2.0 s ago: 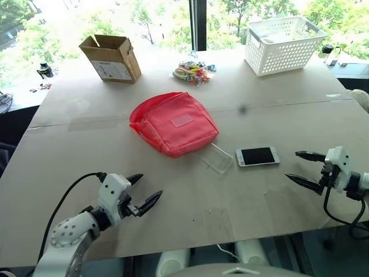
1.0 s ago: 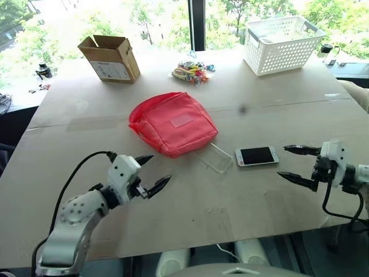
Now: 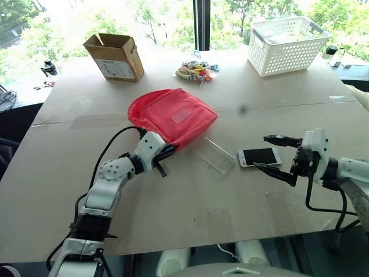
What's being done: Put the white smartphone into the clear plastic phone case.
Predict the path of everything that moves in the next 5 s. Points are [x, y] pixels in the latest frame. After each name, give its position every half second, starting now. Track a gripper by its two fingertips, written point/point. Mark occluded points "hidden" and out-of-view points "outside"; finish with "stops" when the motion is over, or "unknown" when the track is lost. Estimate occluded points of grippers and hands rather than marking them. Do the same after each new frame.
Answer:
red fabric pouch: [172, 119] [121, 104] [115, 102] [118, 101] [116, 102] [116, 102] [116, 102] [116, 102] [111, 104] [114, 103] [115, 102]
clear plastic phone case: [214, 155] [215, 155] [215, 155] [219, 156] [228, 171] [236, 176] [236, 176] [236, 171] [210, 150] stops
left gripper: [176, 144]/[179, 146] [136, 119]/[138, 122] [164, 107]/[178, 130] [205, 140]/[206, 164] [213, 155]/[211, 168] [213, 168]/[212, 170] [229, 163]/[219, 187] [228, 173]/[227, 177] [206, 155]/[206, 159] [202, 147]/[210, 168] [195, 133]/[204, 158]
right gripper: [263, 137]/[253, 163] [257, 124]/[245, 149] [258, 134]/[248, 158] [267, 153]/[259, 181] [276, 159]/[266, 185] [275, 157]/[265, 182] [276, 158]/[265, 182] [283, 167]/[273, 192] [278, 159]/[269, 185] [272, 152]/[263, 178] [273, 151]/[262, 171]

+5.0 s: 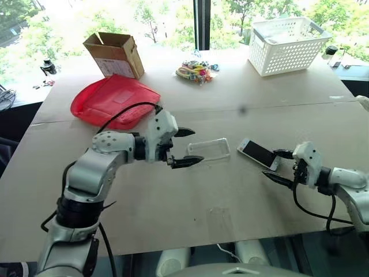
white smartphone: [259, 154] [259, 154] [257, 150] [244, 133] [224, 148] [221, 146] [221, 147] stops
left gripper: [195, 133]/[204, 158] [193, 137]/[202, 164] [193, 140]/[200, 164] [188, 134]/[191, 141] [194, 144]/[195, 147] [201, 147]/[202, 149] [208, 146]/[208, 149] [207, 144]/[207, 146] [201, 138]/[202, 141] [182, 150]/[183, 152] [184, 152]/[184, 154]
right gripper: [273, 151]/[262, 171] [268, 148]/[259, 168] [265, 144]/[259, 162] [252, 125]/[248, 145] [227, 137]/[232, 157] [224, 134]/[230, 154] [221, 137]/[228, 155] [227, 140]/[232, 154] [246, 141]/[248, 145] [243, 142]/[243, 145] [240, 142]/[241, 145]

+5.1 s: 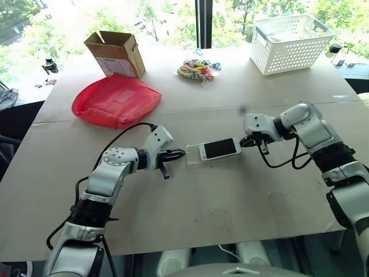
red fabric pouch: [116, 102] [117, 102] [118, 101] [115, 102] [115, 104] [118, 109] [115, 112] [115, 112] [114, 111] [114, 109] [112, 107]
clear plastic phone case: [207, 152] [217, 151] [223, 149] [221, 150] [220, 150] [217, 151] [215, 152] [215, 152] [216, 152] stops
left gripper: [185, 151]/[186, 154] [195, 151]/[196, 154] [201, 147]/[202, 149] [212, 133]/[212, 134] [214, 150]/[215, 152] [210, 154]/[211, 156] [210, 154]/[211, 156] [210, 154]/[211, 156] [210, 153]/[211, 155] [211, 152]/[211, 154] [212, 149]/[212, 152]
right gripper: [239, 143]/[240, 145] [236, 143]/[237, 147] [243, 143]/[243, 147] [243, 138]/[243, 141] [233, 137]/[233, 140] [229, 148]/[229, 150] [226, 147]/[226, 150] [227, 148]/[227, 151] [229, 149]/[229, 152] [229, 152]/[229, 154] [231, 147]/[231, 150]

